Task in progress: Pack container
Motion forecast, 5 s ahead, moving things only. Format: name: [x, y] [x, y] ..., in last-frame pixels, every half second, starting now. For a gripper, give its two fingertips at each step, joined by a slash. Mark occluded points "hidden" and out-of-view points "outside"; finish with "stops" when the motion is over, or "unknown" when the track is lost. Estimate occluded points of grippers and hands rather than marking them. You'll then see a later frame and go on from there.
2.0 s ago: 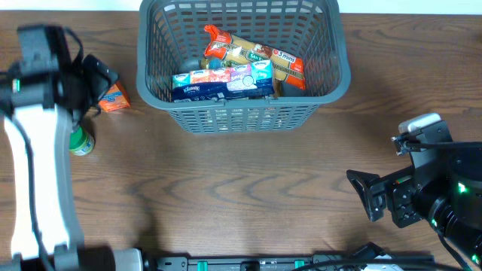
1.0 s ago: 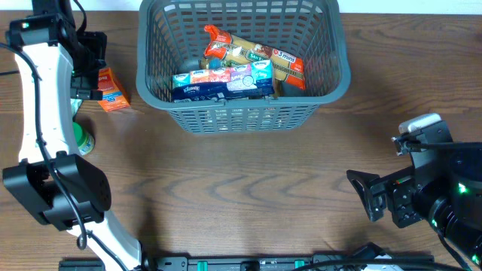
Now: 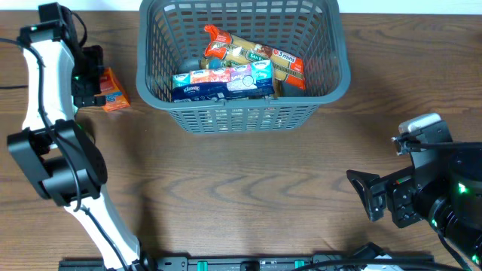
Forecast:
small orange box: [112, 90] [112, 90] [112, 91] [90, 46] [115, 13] [220, 26] [287, 54] [292, 90] stops
robot's left gripper: [104, 105]/[102, 71] [107, 97]/[106, 83] [106, 95]/[106, 86] [82, 64]/[83, 52] [98, 12]/[108, 2] [242, 22]/[254, 20] [285, 46]/[296, 46] [190, 27]/[235, 19] outside/[8, 77] [34, 143]/[55, 105] [68, 155]/[84, 121]

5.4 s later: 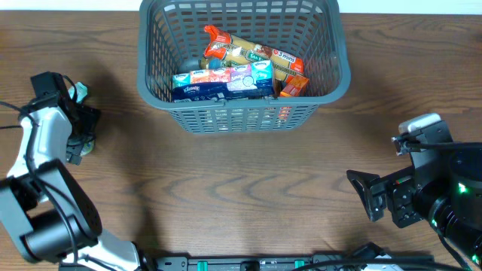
green-lidded jar: [75, 139] [75, 139] [75, 139] [76, 138] [72, 129] [91, 94] [153, 27] hidden [189, 99] stops
robot's left gripper: [76, 155]/[91, 123] [70, 155]/[83, 123] [71, 155]/[84, 123] [75, 149]/[84, 127] [76, 150]/[84, 129] [35, 73]/[51, 49] [148, 35]/[174, 24] [163, 53]/[193, 42] [79, 50]/[123, 24] [15, 85]/[46, 55] [48, 98]/[83, 84]

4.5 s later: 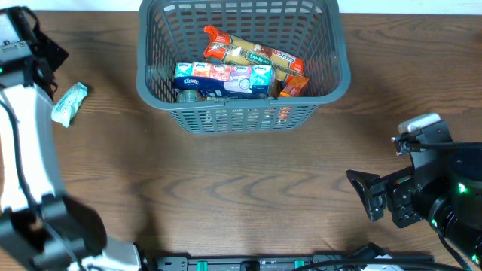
light teal packet: [69, 103] [69, 103] [72, 105] [75, 105] [76, 105] [78, 106] [93, 67] [108, 29] [172, 26] [184, 56] [184, 63]
robot's left gripper: [15, 85]/[46, 55] [48, 98]/[83, 84] [48, 105]/[83, 93] [55, 103]/[85, 94] [66, 107]/[90, 98] [73, 107]/[86, 102] [74, 105]/[80, 101] [69, 5]/[78, 4] [173, 3]/[180, 4] [146, 6]/[189, 6] [132, 19]/[178, 18]

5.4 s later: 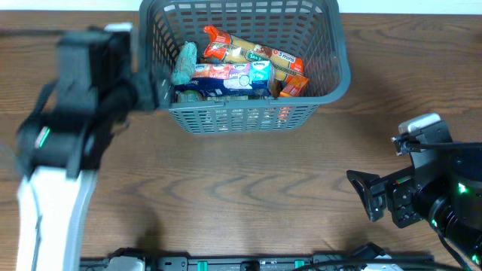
robot's left gripper: [121, 78]/[168, 78] [84, 186]/[137, 182] [119, 162]/[158, 158] [125, 162]/[162, 160] stops
robot's right gripper: [358, 170]/[413, 148] [358, 170]/[413, 148] [358, 170]/[413, 148] [357, 170]/[413, 148] [357, 170]/[413, 148] [358, 170]/[414, 148] [334, 172]/[381, 155] [305, 176]/[342, 162] [308, 172]/[346, 161] stops

